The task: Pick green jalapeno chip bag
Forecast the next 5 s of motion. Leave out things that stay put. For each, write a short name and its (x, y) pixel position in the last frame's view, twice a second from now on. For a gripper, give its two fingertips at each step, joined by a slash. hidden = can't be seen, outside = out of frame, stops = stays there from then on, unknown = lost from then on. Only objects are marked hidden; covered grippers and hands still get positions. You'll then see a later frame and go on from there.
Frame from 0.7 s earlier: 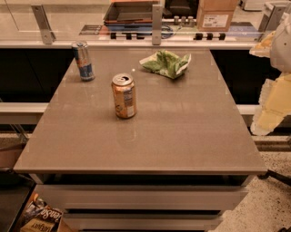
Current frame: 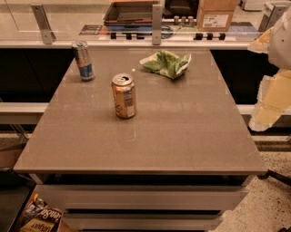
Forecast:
robot gripper with yellow fingers: (256, 128)/(250, 48) (242, 111)/(238, 37) (228, 95)/(226, 26) (211, 81)/(213, 19) (191, 77)/(197, 19) (176, 75)/(185, 20) (172, 76)/(181, 22) (171, 80)/(179, 26) (174, 83)/(180, 30) (177, 84)/(182, 33) (174, 82)/(181, 33)

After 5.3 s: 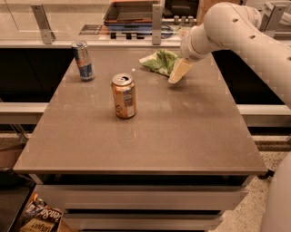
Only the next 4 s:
green jalapeno chip bag: (165, 63) (164, 60) (162, 59) (161, 59) (161, 59) (162, 57) (167, 51) (172, 39) (174, 26)
robot gripper with yellow fingers: (171, 81)/(179, 33) (170, 74)/(175, 40) (169, 65)/(171, 51) (169, 64)/(170, 52) (168, 63)/(169, 53) (170, 57)/(171, 50) (176, 50)/(176, 43) (182, 38)/(182, 31) (186, 26)/(186, 19)

